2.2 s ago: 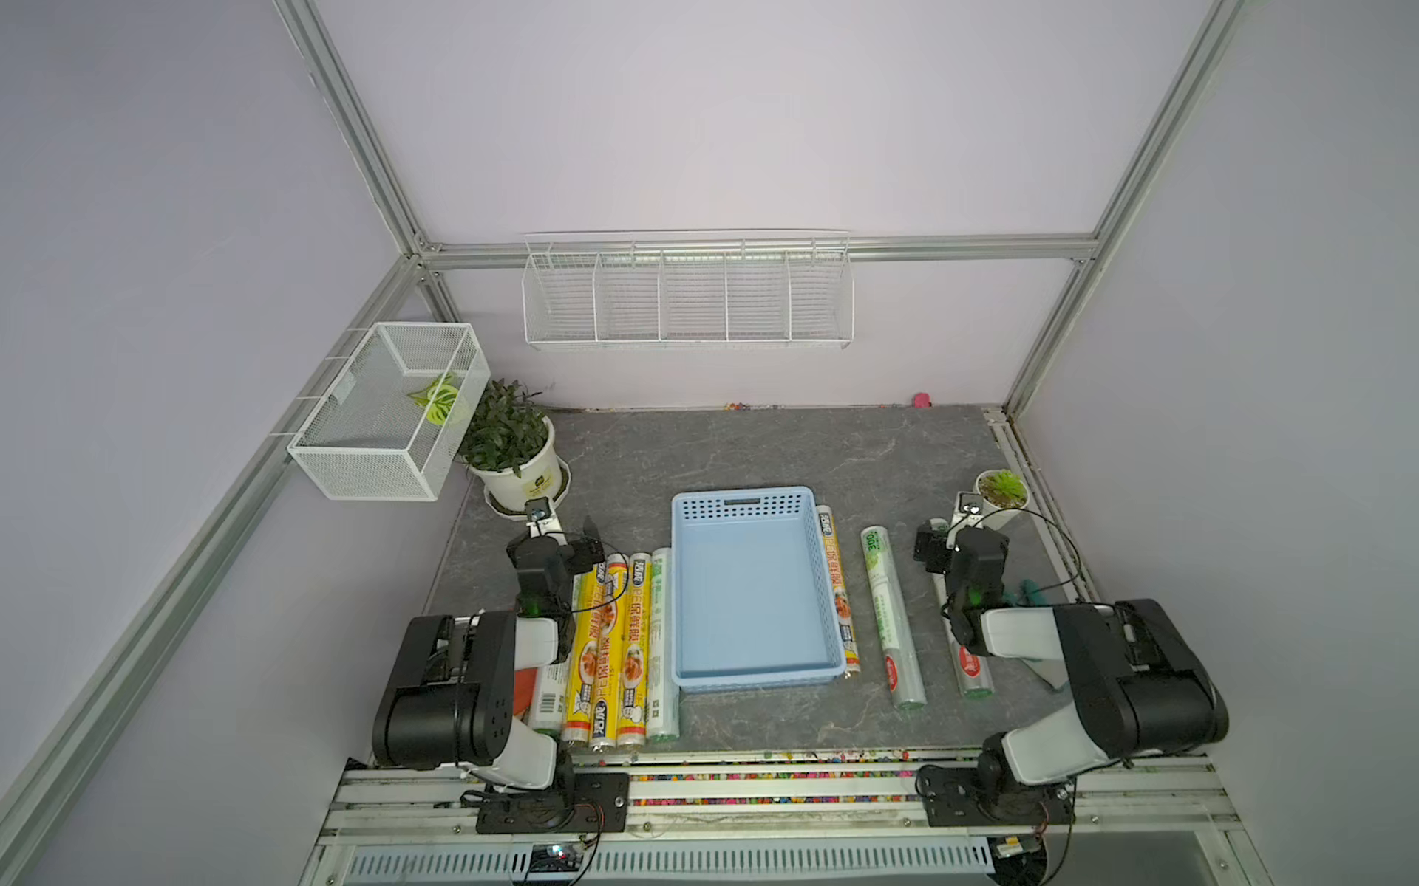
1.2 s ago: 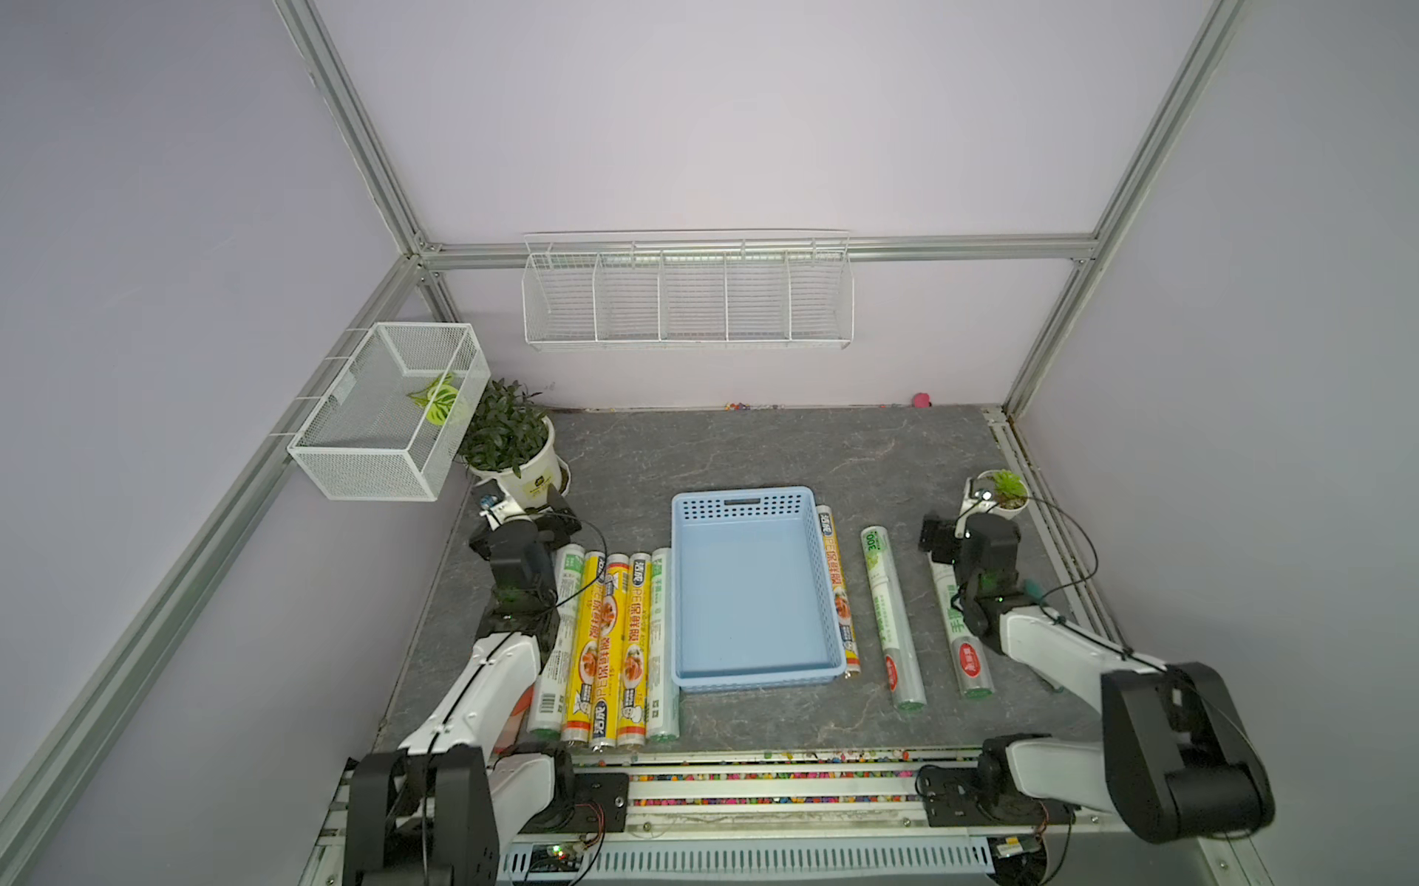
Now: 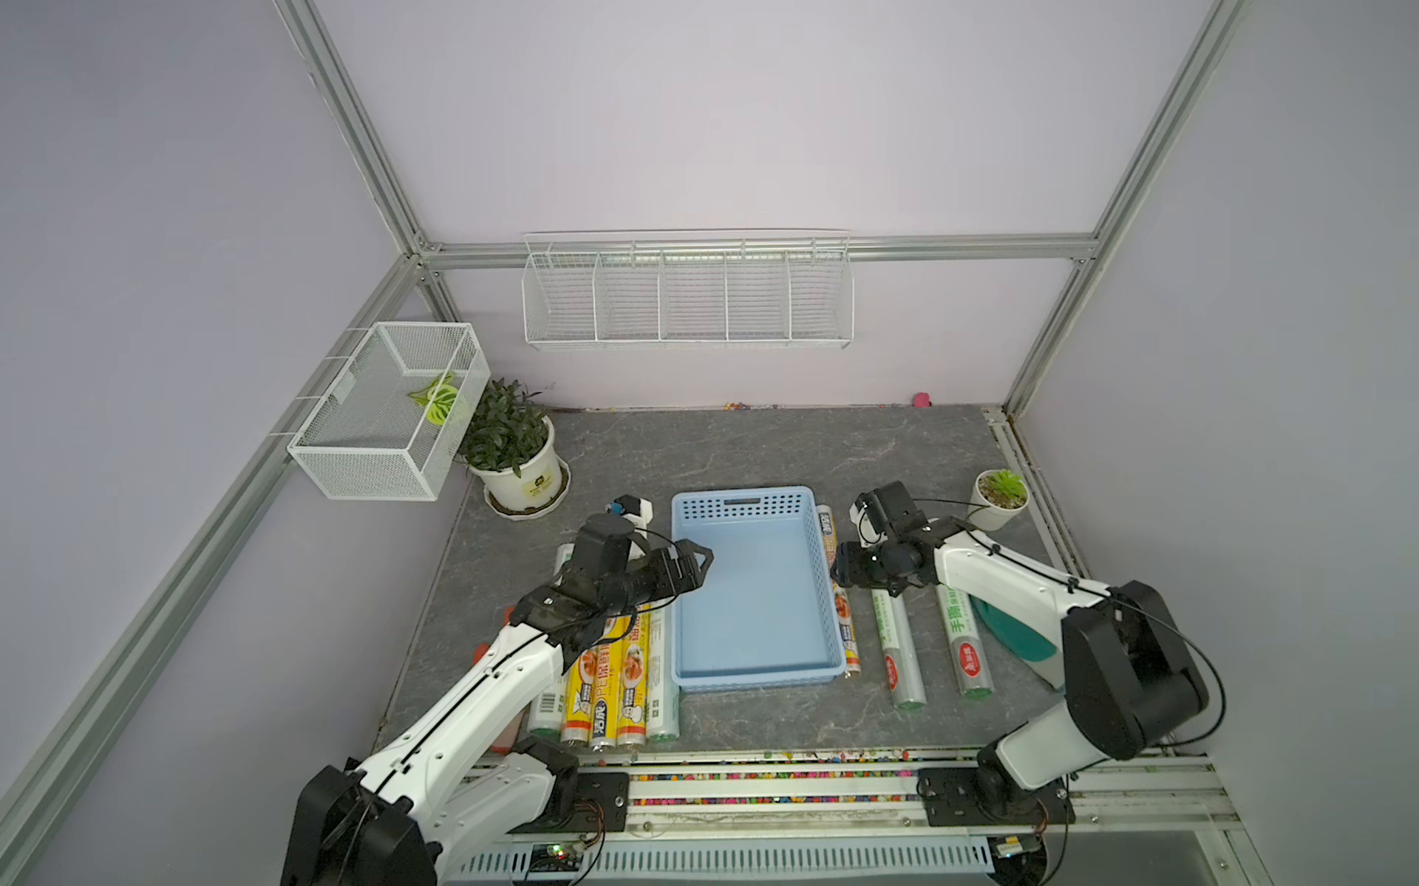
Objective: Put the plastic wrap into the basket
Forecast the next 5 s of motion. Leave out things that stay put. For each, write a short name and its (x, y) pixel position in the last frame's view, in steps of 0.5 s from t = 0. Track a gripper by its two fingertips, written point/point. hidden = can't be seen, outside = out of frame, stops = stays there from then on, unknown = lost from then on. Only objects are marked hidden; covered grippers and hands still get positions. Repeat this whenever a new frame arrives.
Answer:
yellow plastic wrap roll: (838, 589) (841, 588) (846, 589) (856, 572) (860, 538) (815, 556) (761, 565) (726, 576) (717, 589) (718, 599) (711, 605)
left gripper: (705, 576)/(712, 549) (712, 575)/(720, 553) (709, 570)/(715, 547) (696, 560)/(698, 536) (682, 550)/(682, 526) (703, 560)/(712, 540) (715, 557)/(724, 539) (689, 566)/(695, 545) (674, 576)/(678, 553) stops
right gripper: (831, 576)/(843, 552) (829, 579)/(848, 563) (830, 582)/(858, 577) (839, 569)/(868, 567) (844, 541)/(871, 540) (798, 553)/(827, 557) (745, 558)/(774, 563) (710, 569)/(739, 574) (701, 583)/(731, 587) (702, 593)/(733, 595) (699, 597)/(725, 592)

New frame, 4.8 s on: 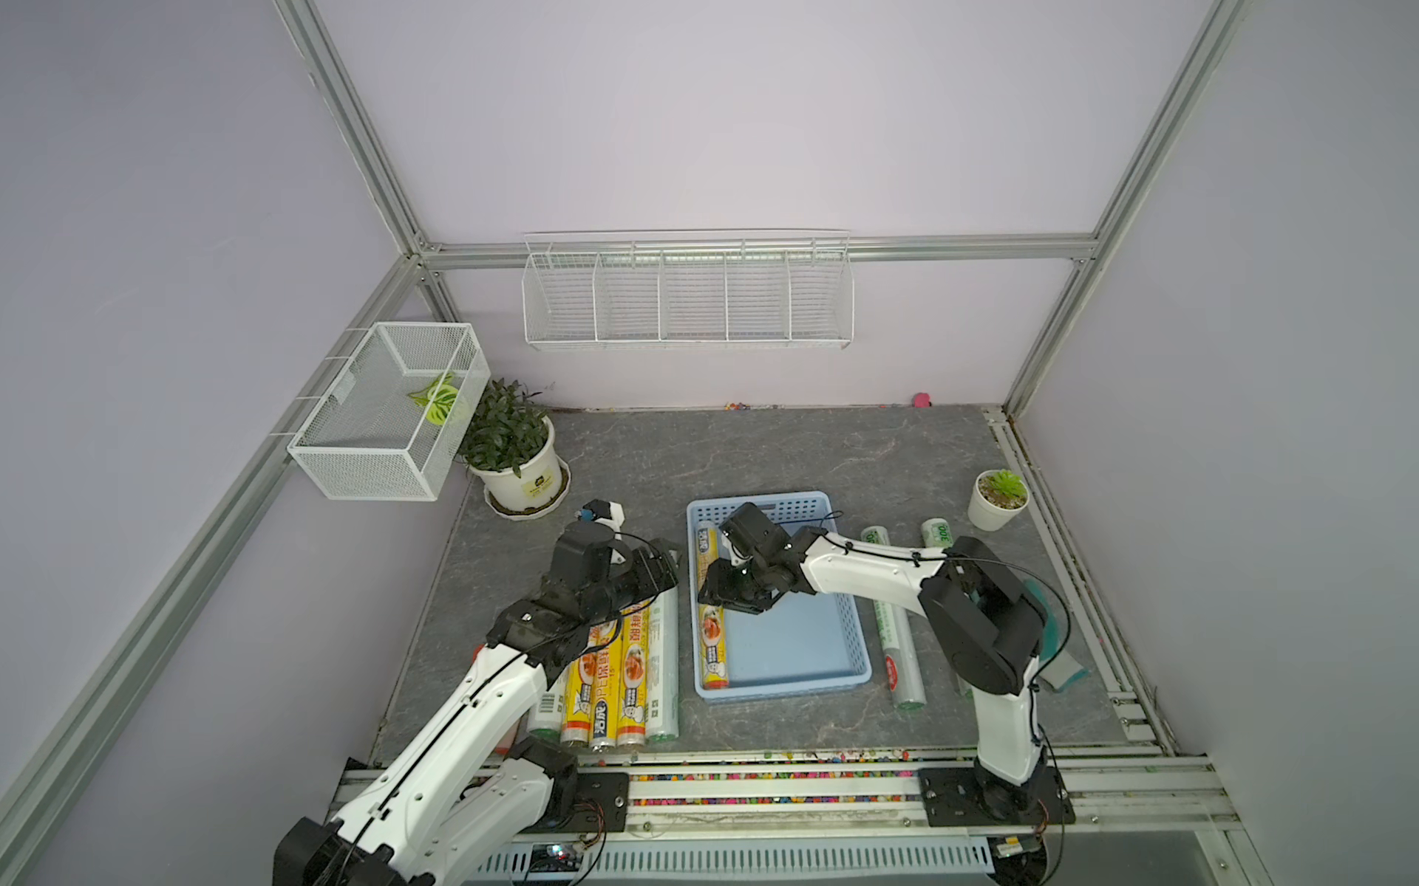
green and white plastic wrap roll: (891, 616) (891, 616) (891, 616) (890, 616) (880, 619) (878, 621) (883, 622) (866, 605) (797, 579) (756, 584) (745, 599)
left gripper: (674, 583)/(674, 556) (693, 578)/(706, 549) (782, 559)/(796, 532) (827, 554)/(843, 527) (826, 547)/(840, 519) (815, 550)/(831, 522) (801, 553)/(819, 521) (771, 563)/(787, 528) (718, 577)/(727, 539) (692, 586)/(696, 548) (694, 592)/(696, 552)
right gripper: (698, 596)/(727, 598) (719, 599)/(740, 584) (855, 605)/(870, 580) (879, 603)/(901, 585) (860, 600)/(894, 600) (858, 608)/(893, 608) (863, 612)/(898, 612) (846, 602)/(882, 602) (777, 580)/(812, 580) (736, 586)/(772, 586) (725, 598)/(763, 598)

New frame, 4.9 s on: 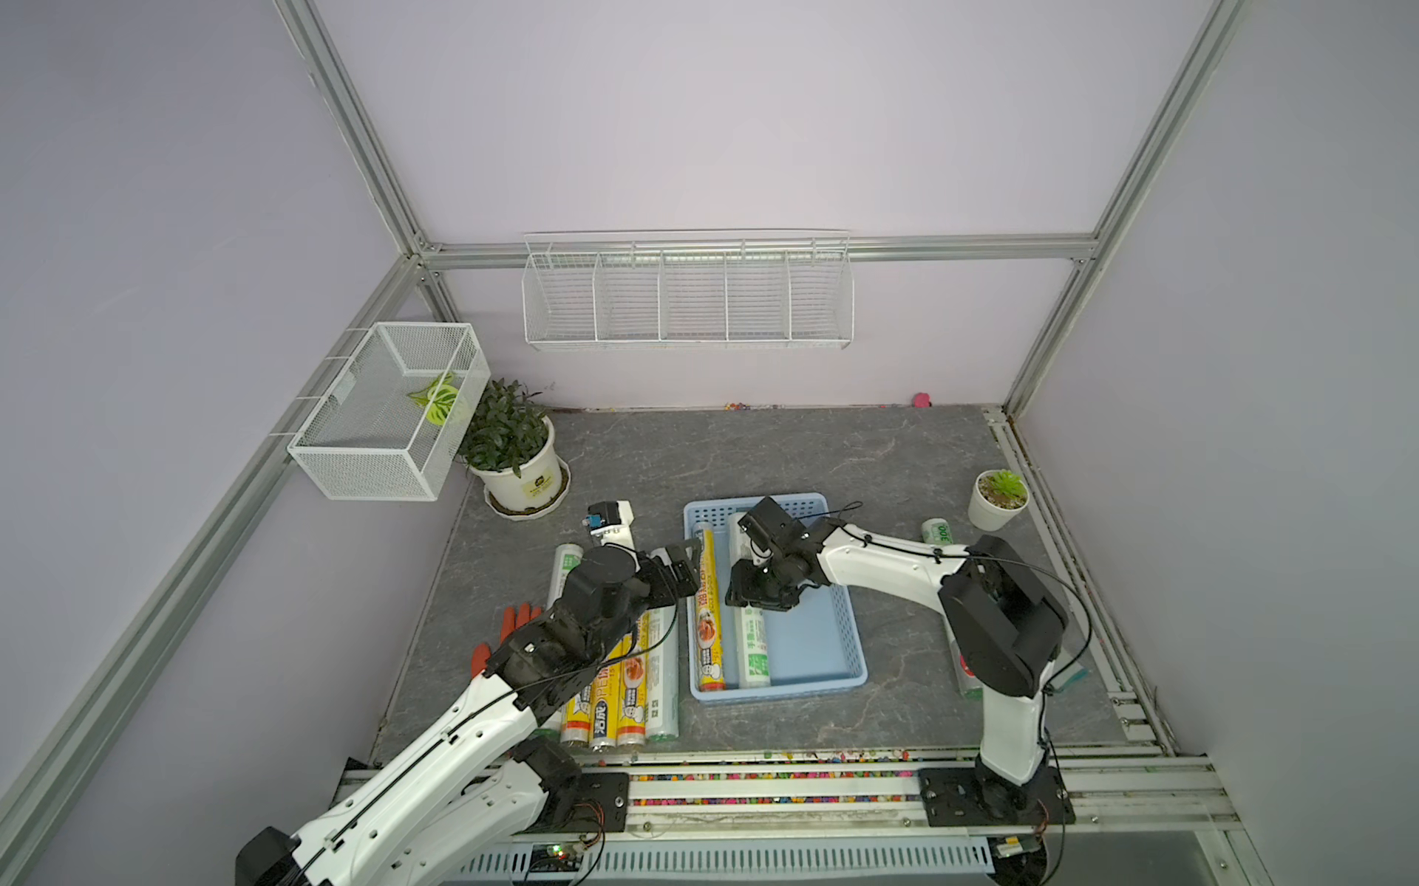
green plastic wrap roll with red logo: (956, 607) (956, 607) (956, 607) (956, 607) (956, 607) (929, 599) (907, 593) (906, 590) (916, 584) (840, 574) (776, 571)
left gripper: (694, 591)/(696, 552) (692, 596)/(694, 556) (695, 593)/(698, 553) (736, 555)/(748, 516) (781, 515)/(793, 483) (791, 506)/(804, 476) (799, 513)/(812, 487) (839, 551)/(855, 534) (844, 560)/(859, 543) (777, 554)/(784, 526) (725, 555)/(726, 519)
right gripper: (727, 598)/(765, 598) (718, 596)/(754, 596) (727, 590)/(759, 584) (844, 552)/(858, 533) (919, 578)/(947, 584) (911, 584)/(947, 593) (889, 581)/(924, 590) (886, 582)/(922, 591) (898, 579)/(933, 586) (823, 576)/(857, 577) (758, 578)/(791, 576)

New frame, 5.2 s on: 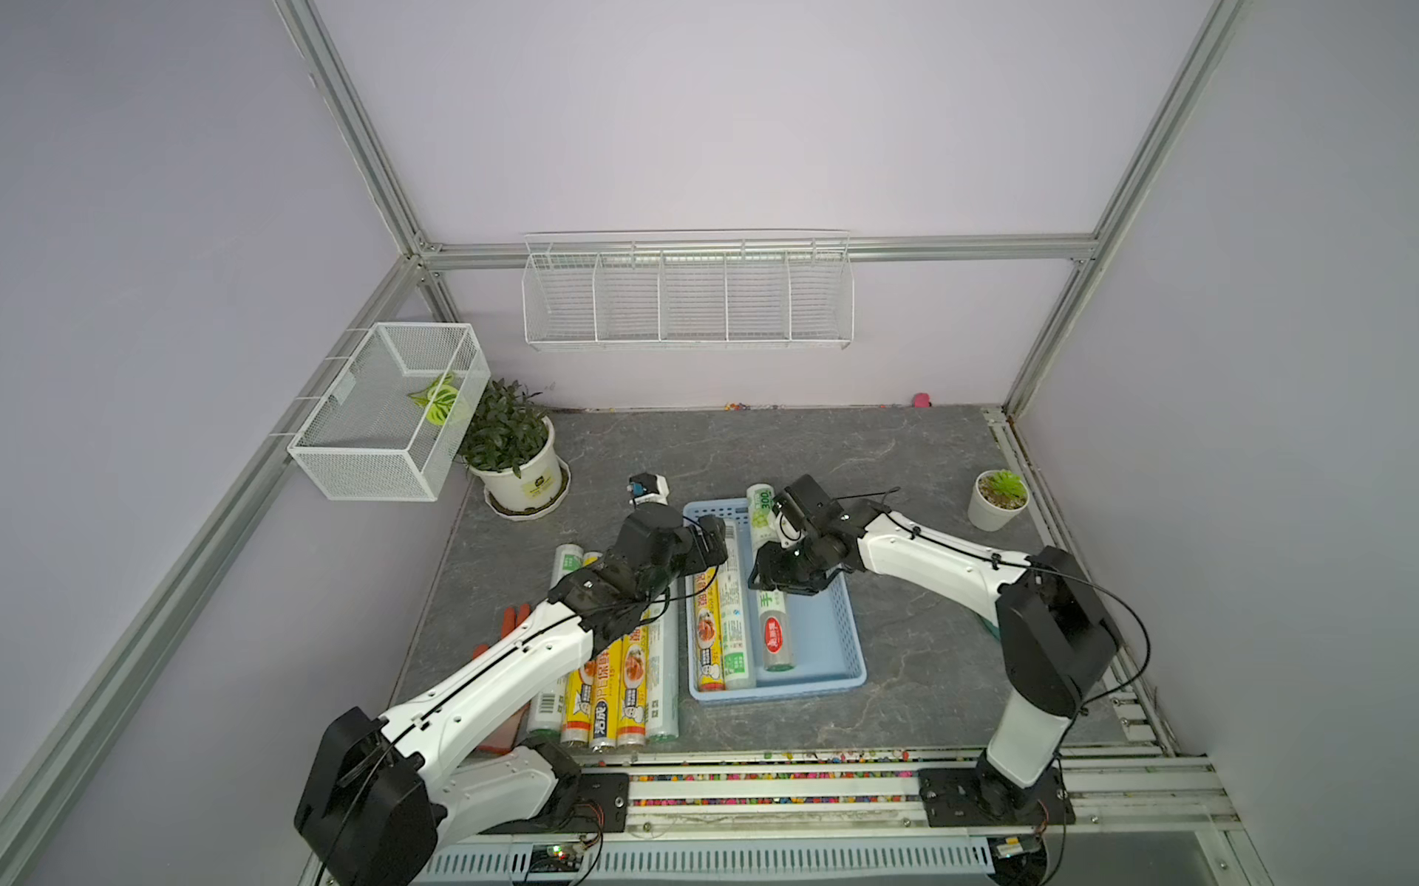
green and white plastic wrap roll: (663, 642) (663, 642) (663, 642) (663, 642) (663, 642) (663, 642) (669, 642) (667, 640) (663, 631) (672, 588) (753, 557)
left gripper: (723, 560)/(723, 525) (721, 563)/(721, 527) (718, 567)/(718, 532) (714, 571)/(712, 536) (643, 598)/(659, 576) (645, 627)/(672, 611) (649, 631)/(679, 617) (646, 631)/(680, 621) (647, 625)/(677, 616) (655, 591)/(686, 582) (738, 555)/(769, 546)
right gripper: (752, 583)/(785, 580) (754, 591)/(787, 589) (749, 605)/(783, 602) (745, 591)/(778, 587) (736, 569)/(752, 540) (707, 578)/(723, 549) (707, 578)/(723, 549) (715, 581)/(731, 553) (719, 578)/(734, 551) (727, 581)/(743, 553) (801, 565)/(820, 539)

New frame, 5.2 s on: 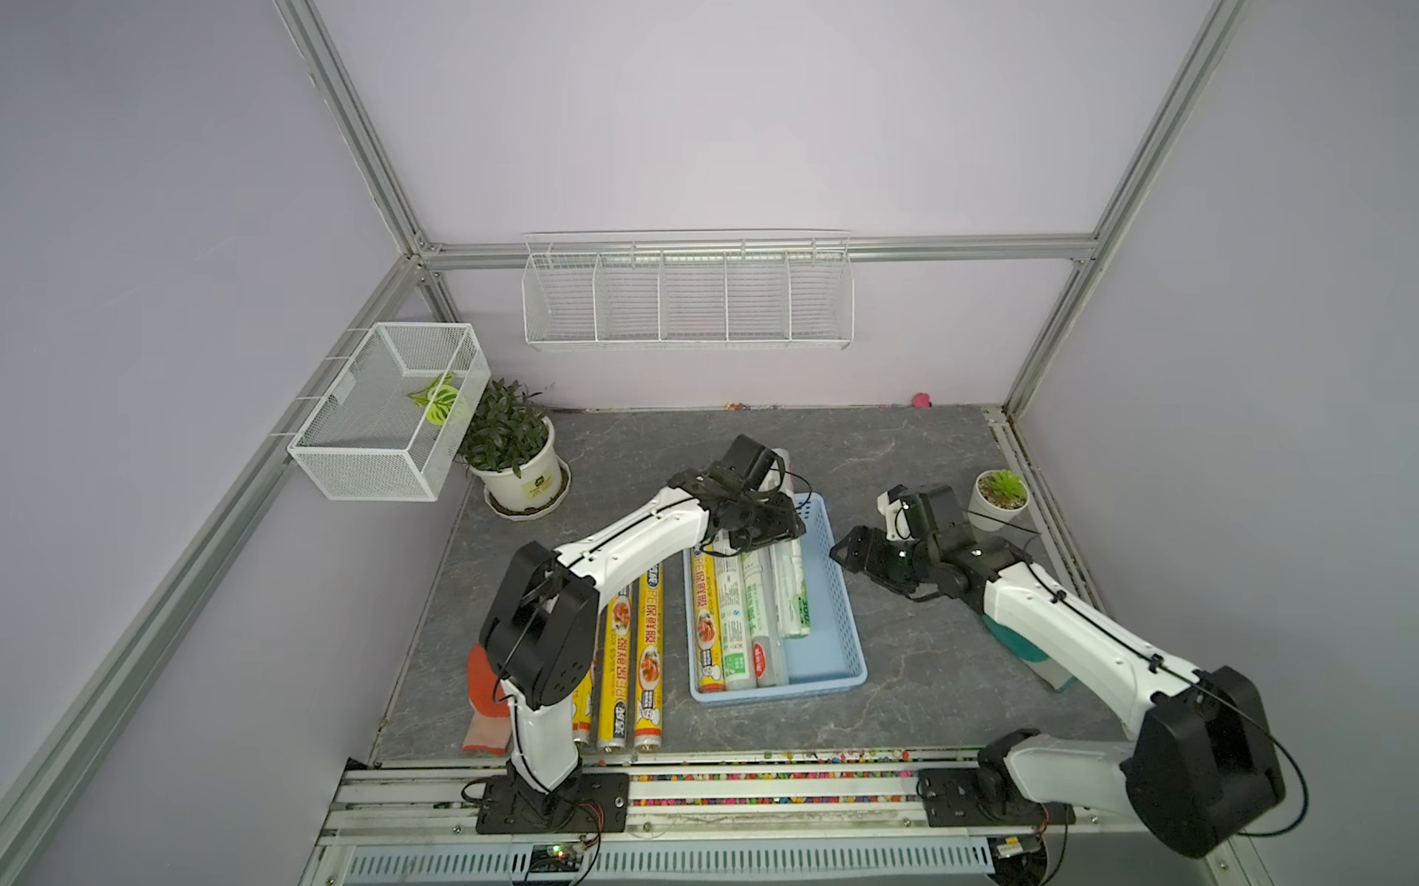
green and white plastic wrap roll: (785, 545) (805, 571) (814, 584) (809, 592) stops
left gripper: (772, 540)/(803, 532) (788, 562)/(820, 554) (796, 571)/(828, 563) (790, 579)/(821, 570) (789, 587)/(825, 579) (788, 573)/(827, 561) (744, 554)/(775, 538) (605, 596)/(636, 574) (546, 619)/(581, 594) (548, 622)/(585, 595) (554, 627)/(594, 599)
right gripper: (831, 558)/(851, 534) (829, 563)/(849, 539) (831, 570)/(850, 544) (830, 574)/(851, 549) (833, 572)/(853, 548) (836, 568)/(856, 543) (809, 543)/(830, 520) (687, 582)/(696, 555) (625, 612)/(627, 582) (611, 616)/(613, 585) (611, 607)/(613, 579)

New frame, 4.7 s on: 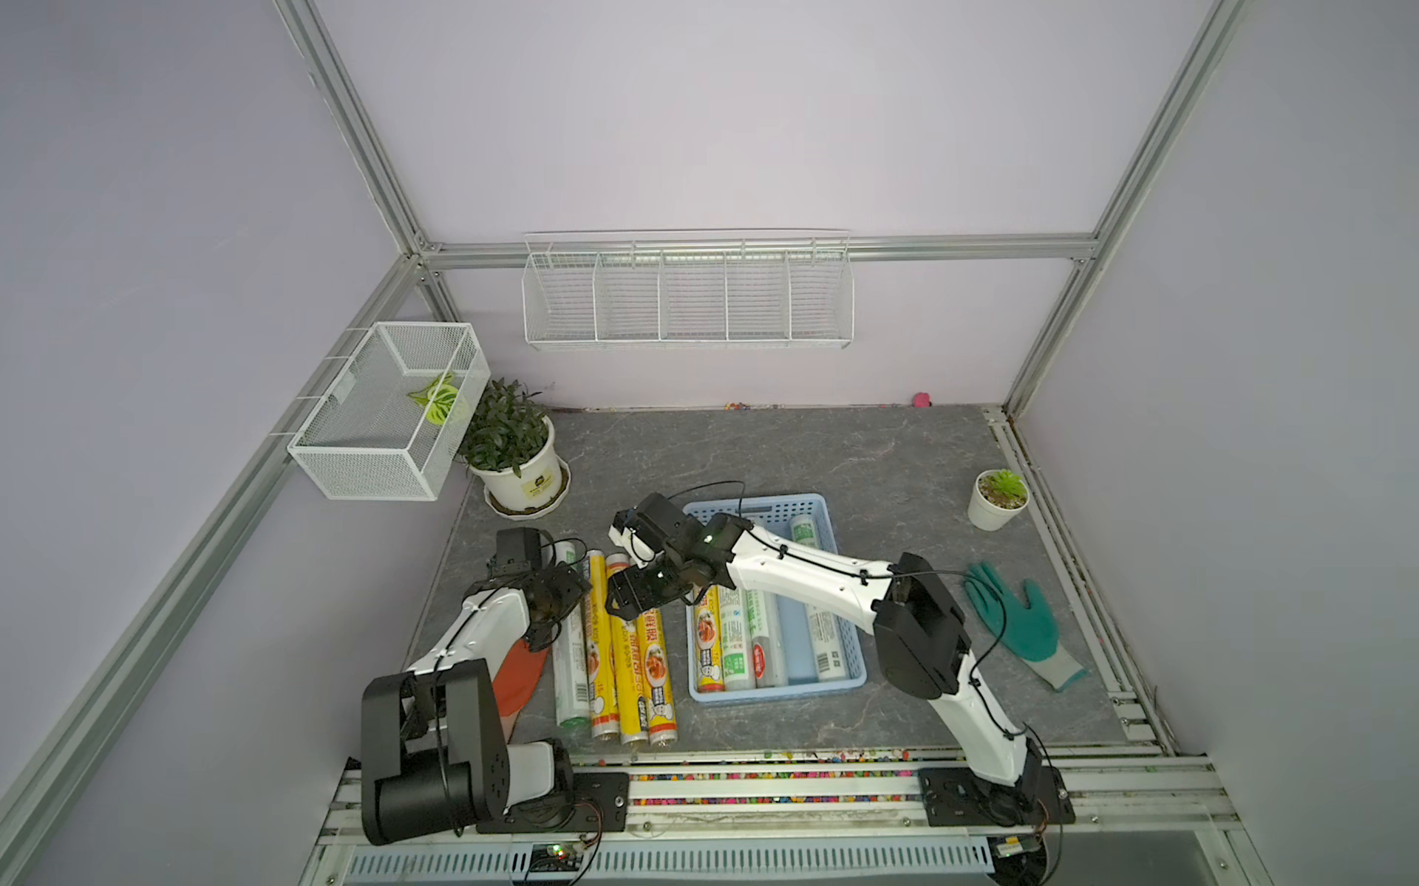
green plastic wrap roll with red logo: (760, 600) (760, 600) (760, 600) (774, 598) (790, 593) stops
green and white plastic wrap roll: (570, 636) (572, 629) (574, 631) (583, 636) (602, 582) (738, 547) (769, 585) (769, 596) stops
yellow plastic wrap roll: (601, 645) (610, 642) (616, 640) (643, 636) stops
yellow plastic wrap roll: (623, 645) (643, 642) (643, 642) (665, 640) stops
yellow plastic wrap roll: (652, 645) (670, 642) (667, 642) (692, 640) stops
left gripper: (550, 627)/(588, 598) (557, 627)/(599, 600) (557, 629)/(596, 607) (559, 633)/(594, 611) (581, 585)/(611, 565) (723, 540)/(754, 525) (743, 567)/(774, 554) (749, 583)/(785, 569) stops
right gripper: (610, 611)/(612, 583) (612, 605)/(614, 576) (632, 602)/(634, 574) (639, 591)/(643, 563) (709, 558)/(713, 529) (818, 549)/(827, 518) (827, 554)/(840, 527) (823, 556)/(838, 529) stops

